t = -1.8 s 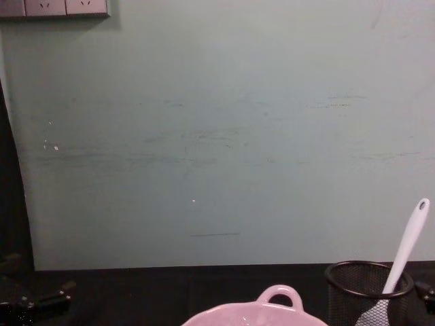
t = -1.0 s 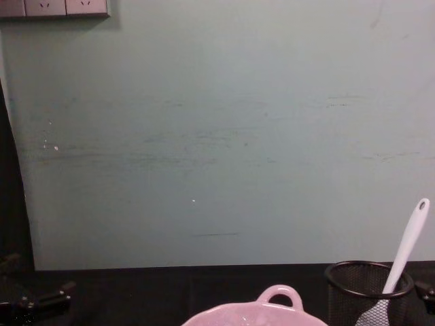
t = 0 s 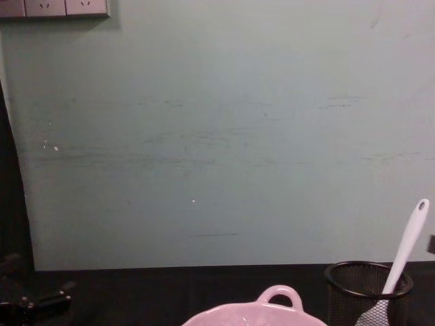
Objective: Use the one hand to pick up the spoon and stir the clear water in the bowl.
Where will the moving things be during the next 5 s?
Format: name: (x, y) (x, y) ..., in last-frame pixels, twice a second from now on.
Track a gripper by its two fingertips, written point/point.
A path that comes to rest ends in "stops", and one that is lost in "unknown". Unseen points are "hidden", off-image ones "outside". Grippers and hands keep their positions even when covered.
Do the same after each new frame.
white silicone spatula: (390, 284) (390, 284) (390, 283) (389, 282) (386, 253) (381, 206) (378, 182) (378, 178) (332, 189) (276, 230) (236, 285)
robot's right gripper: (434, 245)/outside (395, 210)/(426, 243) (397, 202)/(420, 229) (403, 206)/(412, 217) (409, 191)/(413, 195) (379, 123)/(385, 124) (366, 93)/(372, 93) (367, 94)/(372, 94) (334, 77)/(340, 77) (251, 179)/(256, 178) (218, 208)/(224, 207)

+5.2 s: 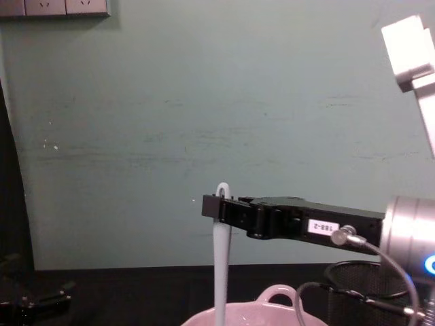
white silicone spatula: (220, 307) (239, 304) (258, 301) (273, 297) (272, 287) (271, 278) (281, 281) (247, 300) (221, 298) (251, 281) (279, 280)
robot's right gripper: (207, 204)/(214, 203) (231, 194)/(237, 193) (281, 188)/(287, 186) (248, 203)/(254, 201) (201, 201)/(207, 199) (240, 190)/(246, 189) (279, 191)/(284, 190) (238, 206)/(245, 205) (199, 202)/(206, 200) (248, 190)/(254, 190) (279, 188)/(285, 188)

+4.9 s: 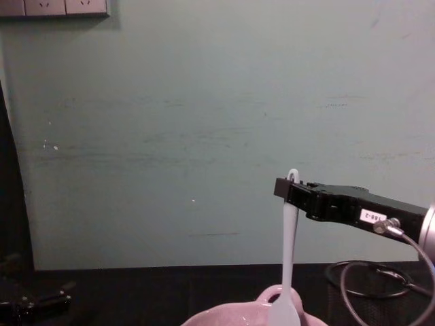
white silicone spatula: (287, 273) (248, 309) (230, 292) (264, 271) (286, 280) (244, 300) (252, 289) (275, 270) (274, 285) (233, 297) (233, 282)
robot's right gripper: (280, 185)/(286, 184) (241, 204)/(247, 203) (201, 196)/(208, 195) (258, 184)/(263, 183) (282, 187)/(288, 186) (237, 197)/(243, 196) (211, 186)/(217, 185) (269, 180)/(275, 180) (275, 191)/(281, 190) (218, 197)/(225, 195) (226, 190)/(233, 190)

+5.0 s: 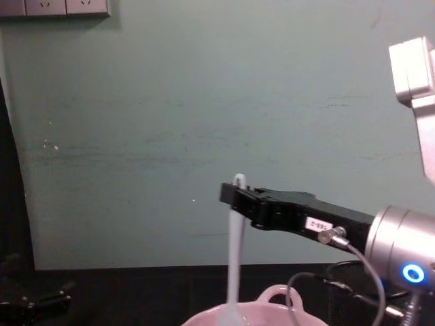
white silicone spatula: (233, 282) (290, 268) (245, 295) (217, 303) (242, 284) (286, 254) (299, 210) (312, 166) (335, 148) (352, 185) (364, 235)
robot's right gripper: (226, 190)/(233, 190) (286, 180)/(292, 179) (258, 196)/(264, 195) (195, 197)/(203, 196) (226, 198)/(233, 197) (282, 184)/(288, 183) (285, 178)/(291, 177) (295, 87)/(302, 86) (327, 49)/(333, 48) (338, 106)/(344, 105) (352, 150)/(358, 150)

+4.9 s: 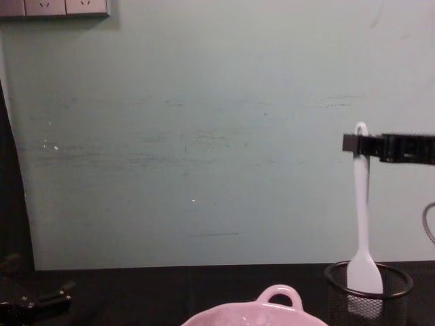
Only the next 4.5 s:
white silicone spatula: (363, 228) (370, 260) (368, 274) (387, 282) (389, 283) stops
robot's right gripper: (348, 141)/(354, 141) (361, 173)/(367, 174) (370, 187)/(376, 189) (396, 207)/(403, 211) (413, 207)/outside outside outside outside (434, 283)/outside (433, 283)/outside

